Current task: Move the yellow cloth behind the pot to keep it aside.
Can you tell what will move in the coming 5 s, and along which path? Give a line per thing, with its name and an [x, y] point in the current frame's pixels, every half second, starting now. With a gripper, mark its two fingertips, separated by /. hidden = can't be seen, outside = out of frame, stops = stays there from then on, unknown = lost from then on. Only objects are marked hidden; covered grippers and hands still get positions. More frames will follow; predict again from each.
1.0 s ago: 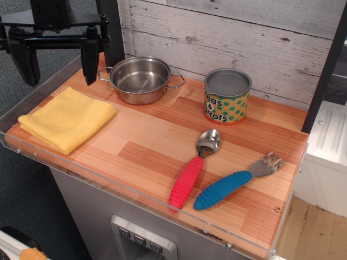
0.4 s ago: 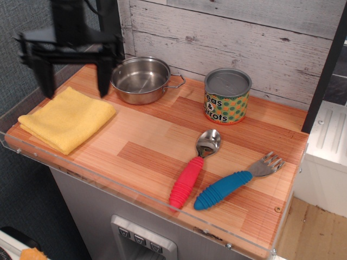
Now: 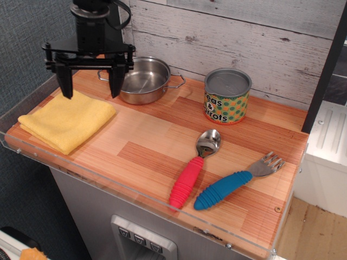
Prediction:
yellow folded cloth: [67, 119] [67, 119] [67, 120] [70, 123] [74, 127] [93, 137] [113, 147] [127, 152] [138, 155] [138, 155] [142, 151]
black robot gripper: [69, 99]/[114, 97] [70, 104]/[95, 104] [69, 112]/[75, 112] [72, 116]/[79, 116] [75, 121]/[82, 120] [93, 131]/[100, 130] [112, 141]/[119, 139] [126, 146]/[133, 144] [137, 148]/[144, 147] [137, 148]/[144, 147] [124, 139]/[150, 133]

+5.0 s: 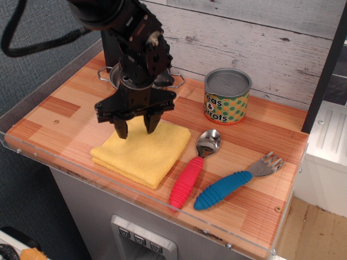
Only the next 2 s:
yellow folded cloth: [142, 151] [149, 147] stops
black robot gripper: [124, 139]/[150, 133] [118, 123]/[158, 113] [110, 106]/[151, 93] [125, 91]/[169, 85] [152, 82]/[197, 87]

